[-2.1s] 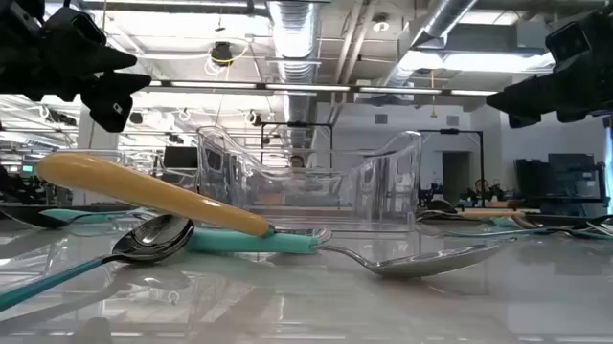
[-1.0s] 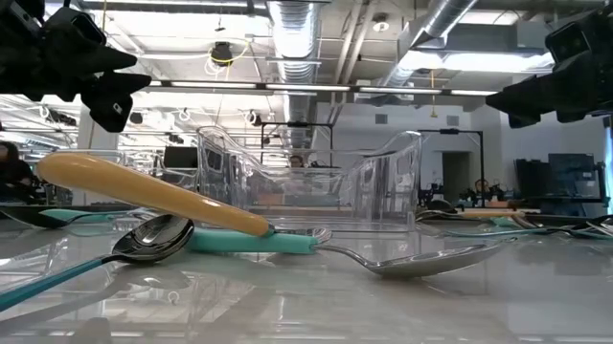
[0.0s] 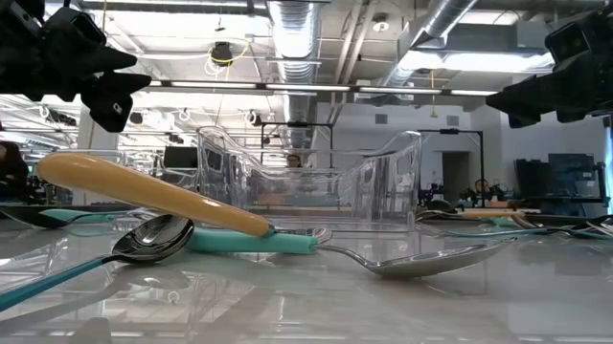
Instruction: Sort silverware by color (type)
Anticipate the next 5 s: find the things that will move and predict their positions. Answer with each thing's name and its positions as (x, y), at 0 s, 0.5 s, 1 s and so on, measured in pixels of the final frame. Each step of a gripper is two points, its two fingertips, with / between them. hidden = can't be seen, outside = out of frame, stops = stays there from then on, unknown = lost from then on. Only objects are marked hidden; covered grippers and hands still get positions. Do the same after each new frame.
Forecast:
blue-handled spoon: (525, 231) (525, 231) (525, 231) (525, 231) (525, 231) (525, 231) (525, 231) (529, 230) (546, 216) (526, 178) (415, 161)
robot's left gripper: (146, 81)/(133, 66) (146, 81)/(133, 66) (158, 84)/(150, 71) (162, 43)/(157, 33) (179, 79)/(177, 73) (179, 79)/(176, 73) (179, 86)/(176, 81) stops
robot's right gripper: (502, 98)/(485, 106) (503, 98)/(486, 105) (502, 97)/(485, 104) (469, 58)/(467, 67) (448, 122)/(450, 129) (534, 168)/(523, 178) (606, 213)/outside (593, 243)/(607, 240) (573, 233)/(574, 232) (499, 149)/(499, 149) (330, 71)/(330, 71)

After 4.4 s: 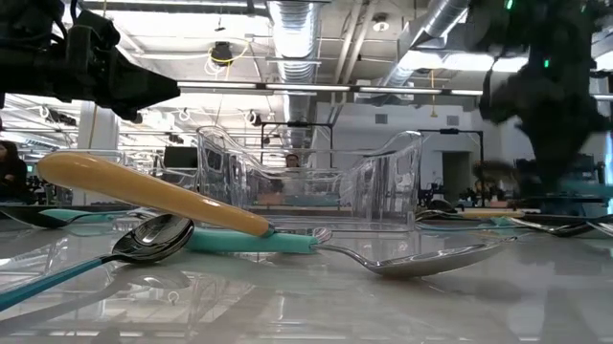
blue-handled spoon: (548, 182) (437, 164) (327, 147) (307, 175) (311, 214) (311, 222) stops
mint-handled fork: (565, 226) (565, 226) (565, 226) (565, 226) (565, 226) (566, 226) (568, 226) (562, 219) (527, 183) (448, 169) (340, 170)
robot's left gripper: (179, 92)/(176, 87) (179, 89)/(177, 83) (179, 96)/(176, 89) (178, 106)/(175, 100) stops
robot's right gripper: (536, 172)/(536, 172) (348, 58)/(348, 58) (306, 146)/(306, 146) (321, 158)/(319, 156) (409, 100)/(405, 104) (513, 178)/(518, 179) (573, 218)/(578, 212) (586, 244)/(586, 238) (518, 194)/(518, 194) (340, 74)/(340, 73) (291, 146)/(291, 145)

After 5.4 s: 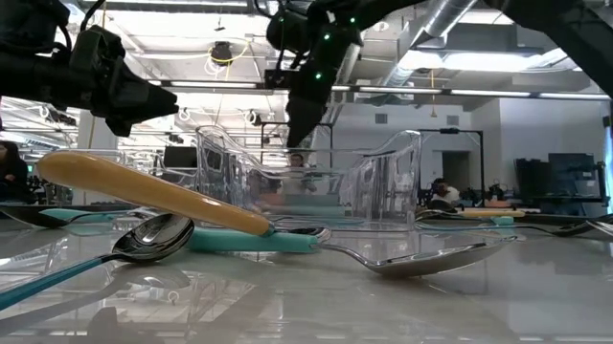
mint-handled fork: (299, 206) (307, 213) (312, 217) stops
blue-handled utensil: hidden hidden hidden hidden hidden hidden hidden (443, 65) (312, 84) (303, 170) (303, 213)
robot's left gripper: (177, 109)/(176, 102) (173, 121)/(169, 114) (175, 115)/(171, 109) (177, 105)/(173, 99) (177, 106)/(173, 98) (177, 107)/(174, 98) (176, 111)/(173, 103) stops
robot's right gripper: (296, 143)/(297, 139) (375, 76)/(374, 83) (531, 86)/(532, 107) outside outside outside outside (444, 67)/(442, 68) (300, 93)/(300, 93) (293, 130)/(292, 128) (350, 21)/(346, 34)

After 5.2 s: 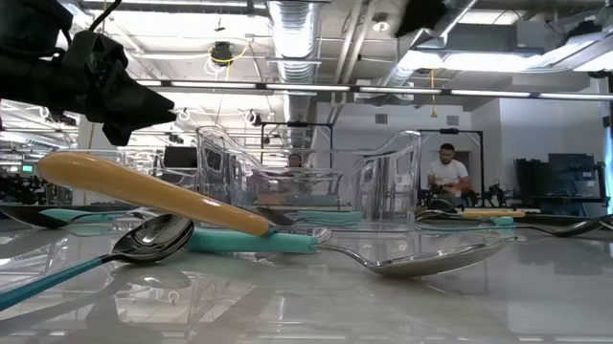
mint-handled utensil: (496, 221) (496, 221) (496, 221) (496, 221) (496, 221) (497, 221) (503, 221) (501, 214) (467, 168) (384, 117) (329, 132)
robot's left gripper: (175, 118)/(172, 110) (173, 123)/(171, 115) (173, 124)/(171, 115) (174, 119)/(171, 108) (172, 122)/(169, 112) (169, 133)/(166, 123) (168, 134)/(164, 124) (168, 134)/(164, 124) (168, 134)/(165, 124) stops
robot's right gripper: (426, 26)/(417, 43) (602, 78)/(588, 90) (508, 136)/(520, 139) (484, 166)/(498, 168) (485, 201)/(499, 201) (491, 212)/(505, 211) (506, 224)/(518, 220) (499, 220)/(504, 219) (462, 161)/(467, 160) (351, 80)/(354, 82) (312, 131)/(314, 131)

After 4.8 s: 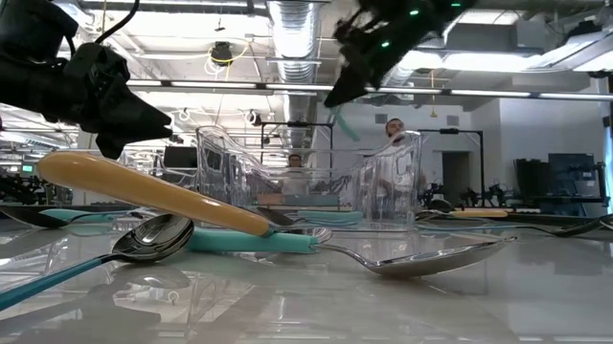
mint-handled utensil: (335, 117) (319, 155) (316, 210) stops
robot's left gripper: (171, 134)/(170, 126) (170, 135)/(169, 126) (174, 122)/(174, 111) (133, 68)/(120, 48) outside outside outside outside (101, 65)/(63, 51) (88, 80)/outside outside
robot's right gripper: (321, 112)/(323, 112) (309, 149)/(311, 149) (342, 109)/(347, 110) outside outside/(413, 12) outside/(402, 16) (369, 33)/(379, 51) (367, 44)/(377, 58) (366, 47)/(372, 58) (370, 48)/(375, 58) (363, 37)/(372, 53)

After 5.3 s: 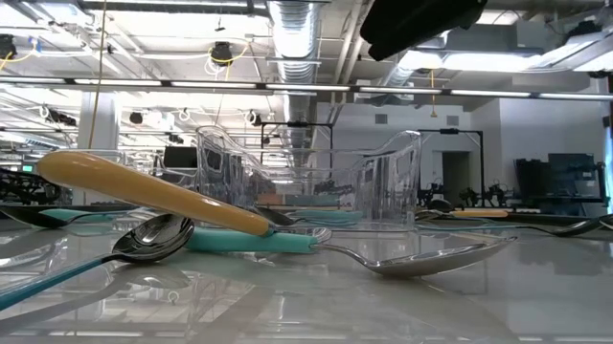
mint-handled utensil: hidden hidden hidden hidden (138, 61) (310, 101) (317, 175) (322, 210) stops
robot's left gripper: outside outside outside outside (233, 25)/(230, 24) (328, 118)/(328, 117) (315, 158)/(315, 158) (298, 131)/(295, 124) (267, 45)/(264, 30) (236, 37)/(232, 22) (245, 48)/(240, 34)
robot's right gripper: (359, 37)/(368, 54) (353, 35)/(363, 53) (369, 18)/(375, 41) outside/(392, 16) (416, 35)/(411, 45) (475, 77)/(460, 79) (467, 61)/(457, 77) outside/(451, 14) (489, 93)/(485, 102) (497, 146)/(494, 152) (521, 199)/(514, 200)

